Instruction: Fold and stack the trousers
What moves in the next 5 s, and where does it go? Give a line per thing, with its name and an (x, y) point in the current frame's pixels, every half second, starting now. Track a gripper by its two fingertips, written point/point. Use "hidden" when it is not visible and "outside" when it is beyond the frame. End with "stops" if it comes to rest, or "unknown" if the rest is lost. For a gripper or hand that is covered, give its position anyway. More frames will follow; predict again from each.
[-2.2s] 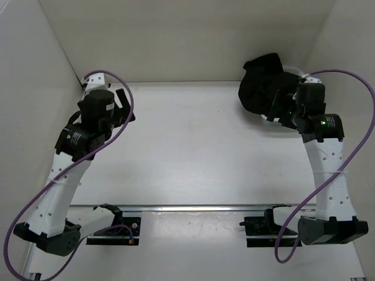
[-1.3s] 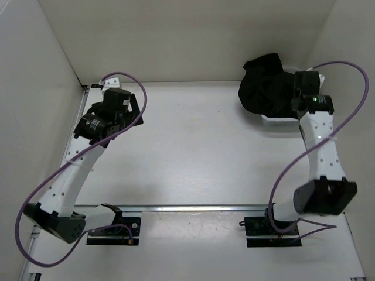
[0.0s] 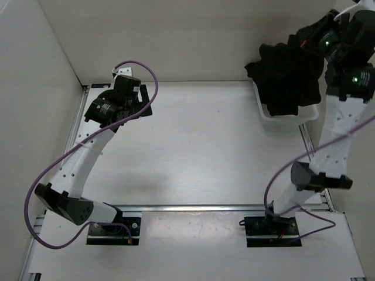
black trousers: (289, 72) (227, 144) (221, 152) (221, 151) (211, 133) (178, 91) (165, 141) (165, 141) (166, 139) (170, 135) (170, 135)
robot's left gripper: (124, 113)/(146, 109) (82, 117)/(104, 103) (139, 145)/(160, 142) (168, 153)/(185, 152) (170, 131)/(170, 131) (124, 71)/(128, 70) (139, 118)/(140, 117) (115, 163)/(130, 152) (125, 162)/(126, 162) (154, 146)/(160, 143) (133, 130)/(147, 122)
robot's right gripper: (298, 30)/(298, 30) (173, 105)/(192, 101) (252, 122)/(255, 123) (234, 170)/(249, 176) (227, 150)/(227, 150) (233, 68)/(235, 69) (247, 135)/(247, 135) (186, 179)/(203, 176) (187, 189)/(187, 189) (234, 175)/(234, 175) (204, 168)/(220, 175)

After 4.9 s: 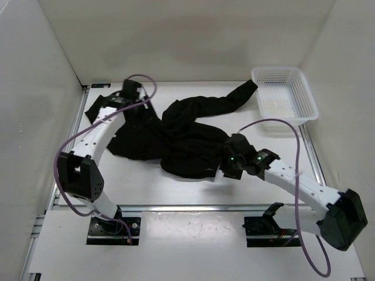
black trousers: (170, 135) (173, 135) (182, 136) (189, 142) (189, 142) (189, 142) (186, 136) (179, 127) (184, 147) stops
robot's left gripper: (143, 128)/(157, 121) (113, 150)/(125, 139) (110, 149)/(122, 138) (110, 147)/(122, 136) (105, 144)/(115, 133) (98, 139)/(108, 128) (109, 129)/(109, 129) (79, 90)/(89, 82) (91, 139)/(98, 133) (103, 164)/(112, 154) (102, 165)/(110, 155)
robot's right gripper: (207, 167)/(223, 174) (206, 174)/(211, 177) (247, 160)/(247, 160) (247, 165)/(258, 176) (246, 170)/(252, 177) (253, 169)/(253, 169) (257, 163)/(257, 163) (264, 153)/(264, 153) (264, 156)/(264, 156) (265, 159)/(265, 159) (265, 163)/(265, 163)

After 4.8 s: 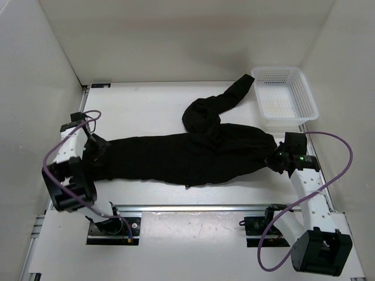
black trousers: (182, 149) (182, 149) (182, 150) (182, 150) (183, 147) (185, 149) (187, 151) (189, 152) (190, 152) (190, 153) (189, 155)
robot's left gripper: (104, 165)/(112, 154) (89, 141)/(96, 131) (95, 154)/(100, 148) (80, 134)/(80, 134) (79, 126)/(79, 126) (76, 122)/(83, 117) (89, 109)/(98, 103) (152, 96)/(167, 93) (194, 110)/(210, 107) (205, 122)/(205, 122) (175, 134)/(191, 135)
robot's right gripper: (265, 162)/(265, 162) (264, 164)/(264, 164) (265, 162)/(265, 162) (266, 163)/(266, 163) (268, 163)/(268, 163) (269, 165)/(269, 165) (265, 162)/(278, 175) (272, 141)/(273, 142) (237, 131)/(253, 137) (243, 139)/(259, 145) (248, 141)/(259, 146)

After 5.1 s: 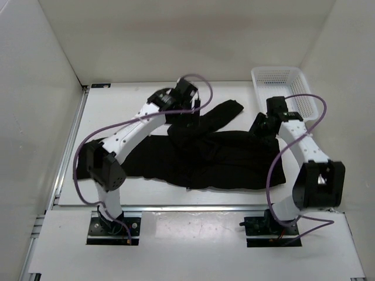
black trousers: (189, 156) (189, 156) (189, 156) (189, 157) (189, 157) (189, 157) (189, 158) (188, 157) (183, 154) (181, 157) (181, 157)
robot's left gripper: (176, 124)/(195, 125) (180, 109)/(197, 111) (200, 125)/(206, 127) (198, 123)/(198, 123) (166, 78)/(178, 77) (196, 109)/(212, 112) (206, 125)/(211, 126) (202, 112)/(202, 112) (128, 95)/(141, 89) (132, 91)/(132, 91) (127, 116)/(139, 110)
robot's right gripper: (248, 137)/(258, 143) (249, 133)/(259, 144) (253, 140)/(256, 143) (255, 143)/(255, 143) (257, 148)/(257, 148) (256, 150)/(256, 150) (255, 154)/(255, 154) (256, 153)/(256, 153) (257, 163)/(259, 166) (268, 139)/(268, 139) (258, 156)/(266, 162)

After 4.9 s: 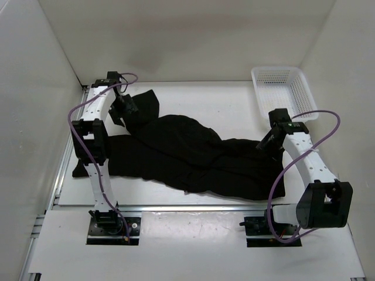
black trousers: (181, 157) (181, 157) (181, 157) (179, 155) (179, 155) (179, 155) (179, 155) (179, 155) (177, 157) (176, 163) (176, 163)
robot's left gripper: (125, 126)/(138, 119) (143, 110)/(157, 105) (153, 114)/(153, 114) (112, 93)/(126, 85) (125, 103)/(129, 101) (106, 127)/(120, 118) (117, 120)/(129, 113) (118, 145)/(131, 137) (122, 158)/(133, 150) (112, 146)/(124, 139) (109, 115)/(120, 106)
robot's right gripper: (259, 154)/(267, 160) (257, 149)/(265, 155) (256, 150)/(264, 155) (259, 146)/(269, 154) (266, 148)/(267, 148) (263, 155)/(268, 159) (257, 141)/(261, 144) (251, 158)/(259, 164) (239, 157)/(247, 163) (246, 161)/(257, 169) (248, 136)/(261, 145)

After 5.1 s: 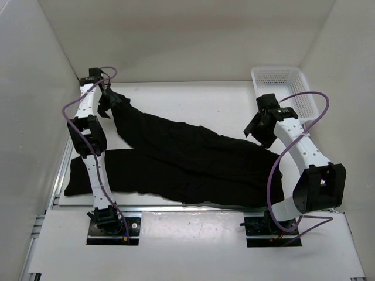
robot's left gripper: (110, 117)/(120, 109) (114, 119)/(114, 119) (95, 114)/(107, 105) (95, 126)/(101, 120) (105, 124)/(106, 123) (87, 132)/(91, 128) (91, 116)/(100, 108) (104, 136)/(116, 127) (111, 125)/(111, 125) (106, 116)/(116, 107) (111, 156)/(116, 152)
robot's right gripper: (248, 137)/(261, 145) (248, 138)/(261, 147) (247, 140)/(259, 148) (247, 139)/(259, 148) (246, 138)/(259, 146) (246, 137)/(259, 146) (262, 143)/(266, 147) (264, 147)/(270, 158) (270, 145)/(270, 145) (271, 127)/(281, 142) (274, 136)/(288, 151)

